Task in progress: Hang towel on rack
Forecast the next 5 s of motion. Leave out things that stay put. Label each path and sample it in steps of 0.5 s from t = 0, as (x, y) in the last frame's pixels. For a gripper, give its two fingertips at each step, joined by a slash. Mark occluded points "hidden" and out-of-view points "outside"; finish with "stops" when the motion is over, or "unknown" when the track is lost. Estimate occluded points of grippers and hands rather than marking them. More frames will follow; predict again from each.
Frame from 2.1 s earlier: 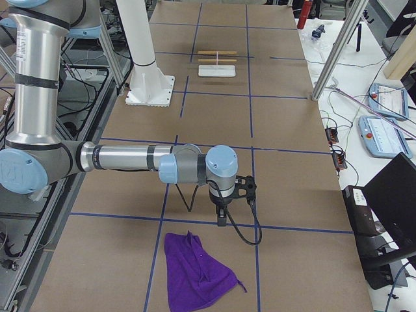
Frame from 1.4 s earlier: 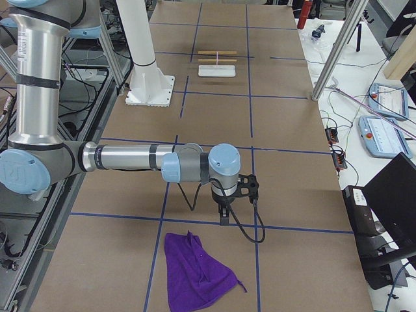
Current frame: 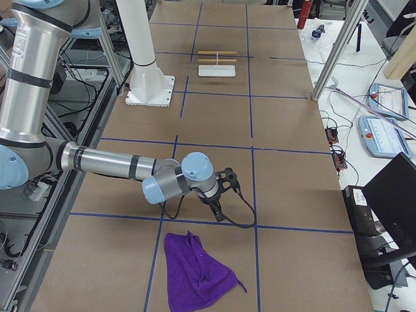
purple towel: (196, 274) (196, 274) (196, 274) (196, 274) (196, 274) (196, 274) (196, 274) (196, 274) (196, 274) (203, 253) (220, 203)
left gripper: (220, 221)/(222, 217) (209, 232)/(210, 227) (197, 243)/(199, 238) (188, 252)/(189, 246) (190, 250)/(192, 245) (192, 248)/(194, 244) (193, 247)/(195, 244) (192, 249)/(194, 246) (190, 250)/(192, 248) (197, 229)/(200, 227) (215, 176)/(218, 175)

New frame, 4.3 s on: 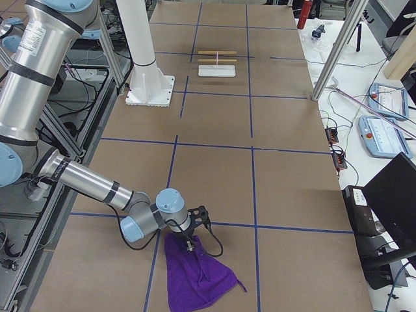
purple towel: (196, 274) (212, 225) (229, 175) (243, 130) (238, 111) (233, 93) (232, 89) (233, 87) (233, 85) stops
left gripper: (190, 251)/(192, 249) (208, 199)/(210, 197) (226, 147)/(228, 145) (241, 99)/(243, 98) (237, 82)/(239, 80) (233, 64)/(235, 62) (233, 60)/(235, 58) (234, 58)/(236, 57) (235, 57)/(237, 55) (235, 57)/(238, 55) (234, 65)/(237, 62)
right gripper: outside outside outside (247, 10)/(254, 7) (247, 27)/(254, 25) (248, 44)/(254, 44) (244, 52)/(250, 52) (239, 58)/(245, 59) (236, 62)/(242, 63) (237, 61)/(241, 61) (236, 58)/(239, 58)

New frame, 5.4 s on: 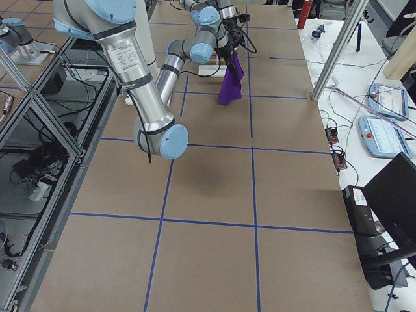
purple towel: (231, 81) (230, 75) (228, 68) (228, 60) (229, 61) stops
left gripper: (232, 73)/(235, 70) (241, 98)/(245, 95) (248, 120)/(252, 116) (250, 132)/(254, 127) (248, 151)/(253, 147) (245, 172)/(249, 168) (233, 190)/(237, 186) (221, 209)/(225, 204) (216, 217)/(220, 212) stops
right gripper: (235, 55)/(237, 55) (232, 45)/(234, 46) (230, 37)/(232, 38) (228, 32)/(231, 36) (234, 25)/(239, 24) (240, 19)/(247, 13) outside outside outside outside outside

